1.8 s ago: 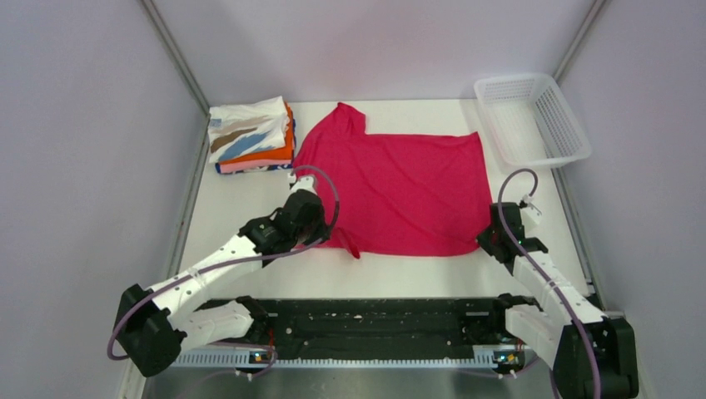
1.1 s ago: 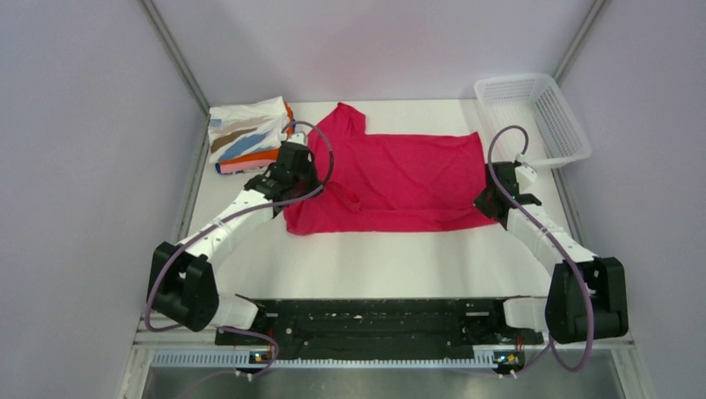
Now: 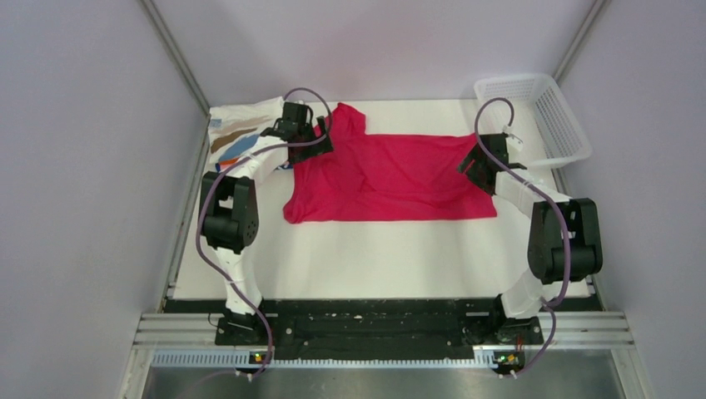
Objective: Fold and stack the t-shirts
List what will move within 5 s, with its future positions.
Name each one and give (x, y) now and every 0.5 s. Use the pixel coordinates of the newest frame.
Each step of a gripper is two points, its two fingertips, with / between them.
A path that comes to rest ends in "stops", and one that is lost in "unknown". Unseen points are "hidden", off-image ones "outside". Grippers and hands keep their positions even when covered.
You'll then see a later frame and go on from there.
red t-shirt: (387, 173) (387, 173) (385, 191) (381, 214) (379, 228) stops
robot's left gripper: (307, 159)/(332, 150) (315, 204)/(340, 193) (305, 210)/(329, 197) (293, 251)/(318, 236) (285, 275)/(310, 258) (286, 223)/(315, 210) (314, 146)/(341, 140) (318, 147)/(339, 144) (332, 149)/(332, 149) (328, 156)/(328, 156) (329, 161)/(329, 161)
robot's right gripper: (464, 170)/(483, 184) (436, 182)/(462, 196) (431, 175)/(456, 186) (430, 213)/(457, 225) (442, 241)/(470, 255) (456, 221)/(487, 235) (455, 198)/(486, 210) (459, 197)/(490, 208) (459, 191)/(490, 203) (458, 168)/(482, 177) (459, 172)/(480, 179)

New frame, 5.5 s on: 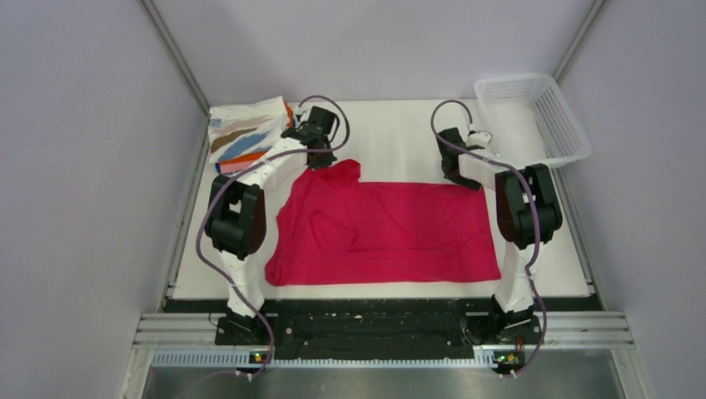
red t-shirt: (379, 229) (380, 231) (381, 234) (384, 241) (385, 245) (384, 246) (384, 247) (382, 244) stops
robot's left gripper: (325, 165)/(325, 165) (324, 170)/(324, 170) (322, 178)/(322, 178) (313, 201)/(313, 201) (314, 241)/(314, 241) (306, 266)/(315, 264) (302, 252)/(333, 246) (303, 224)/(327, 210) (306, 207)/(326, 191) (307, 215)/(333, 203) (324, 234)/(351, 225)
robot's right gripper: (462, 179)/(480, 186) (472, 191)/(478, 193) (476, 188)/(477, 189) (477, 193)/(478, 193) (478, 198)/(478, 198) (477, 227)/(490, 233) (464, 211)/(493, 227) (430, 214)/(458, 223) (478, 217)/(503, 238) (459, 205)/(483, 222) (454, 208)/(477, 223)

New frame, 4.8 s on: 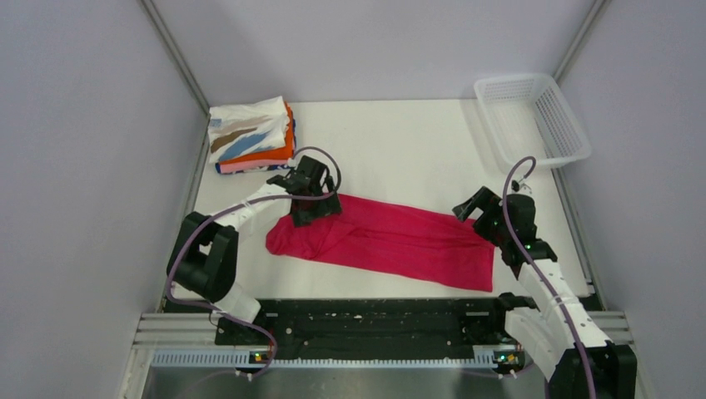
red t-shirt: (381, 239) (381, 239) (381, 239) (382, 241) (384, 245) (384, 245) (384, 245) (384, 245) (384, 245) (387, 229) (391, 201)
robot's left gripper: (310, 223)/(338, 213) (330, 236)/(357, 228) (337, 230)/(366, 226) (345, 242)/(373, 242) (350, 255)/(378, 264) (334, 229)/(366, 235) (350, 238)/(380, 242) (369, 254)/(396, 263) (324, 234)/(349, 224) (342, 191)/(364, 176) (390, 130)/(401, 112)
robot's right gripper: (455, 208)/(479, 224) (454, 207)/(477, 223) (453, 209)/(476, 224) (454, 207)/(477, 223) (454, 208)/(477, 222) (454, 209)/(477, 223) (456, 208)/(479, 223) (455, 209)/(479, 223) (419, 222)/(445, 228) (409, 223)/(436, 227) (378, 239)/(403, 238)

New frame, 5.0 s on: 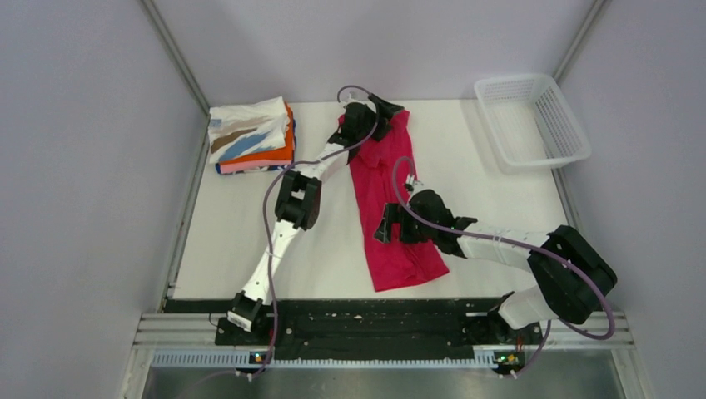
red t-shirt: (392, 199) (392, 199) (389, 198) (389, 198) (389, 199) (389, 201) (389, 212) (388, 202) (385, 186) (384, 180) (384, 179)
robot's left gripper: (390, 125)/(400, 107) (383, 126)/(399, 111) (388, 201)/(414, 207) (372, 280)/(388, 289) (377, 284)/(387, 291) (377, 292)/(377, 292) (371, 304)/(371, 304) (366, 264)/(366, 264) (360, 211)/(360, 211) (357, 195)/(357, 195) (336, 178)/(362, 175)
robot's right gripper: (374, 235)/(400, 234) (401, 220)/(430, 224) (429, 244)/(457, 252) (436, 259)/(453, 265) (437, 262)/(447, 266) (441, 275)/(442, 275) (440, 288)/(440, 288) (428, 254)/(429, 254) (419, 202)/(419, 202) (412, 184)/(413, 184) (401, 162)/(425, 169)

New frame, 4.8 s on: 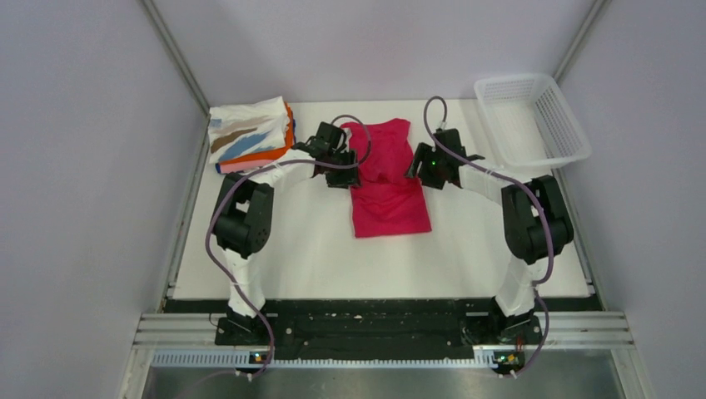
red t-shirt: (384, 179) (384, 179) (384, 179) (384, 179) (384, 179) (382, 183) (376, 206) (371, 207) (370, 196) (371, 192) (370, 189)
robot's left gripper: (347, 187)/(361, 185) (337, 195)/(363, 191) (343, 239)/(360, 233) (362, 234)/(362, 234) (363, 234)/(363, 234) (361, 237)/(361, 237) (350, 273)/(350, 273) (352, 244)/(352, 244) (336, 201)/(336, 201) (332, 176)/(332, 176) (330, 170)/(330, 170)
robot's right gripper: (405, 175)/(422, 182) (404, 182)/(427, 189) (419, 223)/(438, 233) (423, 222)/(435, 228) (423, 222)/(432, 227) (424, 233)/(424, 233) (422, 255)/(422, 255) (415, 225)/(415, 225) (409, 180)/(409, 180) (402, 157)/(402, 157) (393, 151)/(394, 151)

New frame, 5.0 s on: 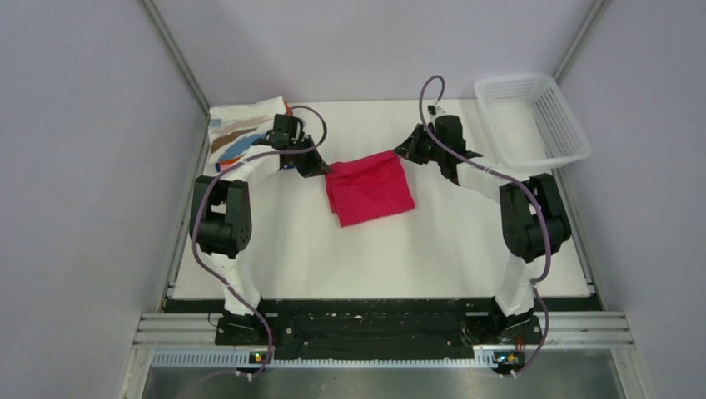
red t-shirt: (370, 188) (368, 187) (367, 186) (367, 186) (370, 208) (370, 212) (370, 212) (372, 211) (365, 206) (342, 176) (309, 144)
robot's left gripper: (331, 171)/(331, 171) (319, 166)/(338, 149) (338, 158)/(358, 143) (335, 164)/(352, 148) (338, 184)/(356, 169) (322, 183)/(345, 170) (315, 222)/(339, 209) (339, 213)/(356, 206) (351, 205)/(351, 205) (322, 170)/(322, 170) (298, 137)/(298, 137)
robot's right gripper: (394, 151)/(394, 151) (380, 140)/(401, 147) (371, 148)/(389, 154) (371, 145)/(385, 156) (376, 169)/(391, 179) (390, 157)/(411, 163) (424, 193)/(447, 200) (441, 193)/(466, 204) (447, 193)/(473, 205) (449, 194)/(475, 206) (449, 198)/(476, 211)

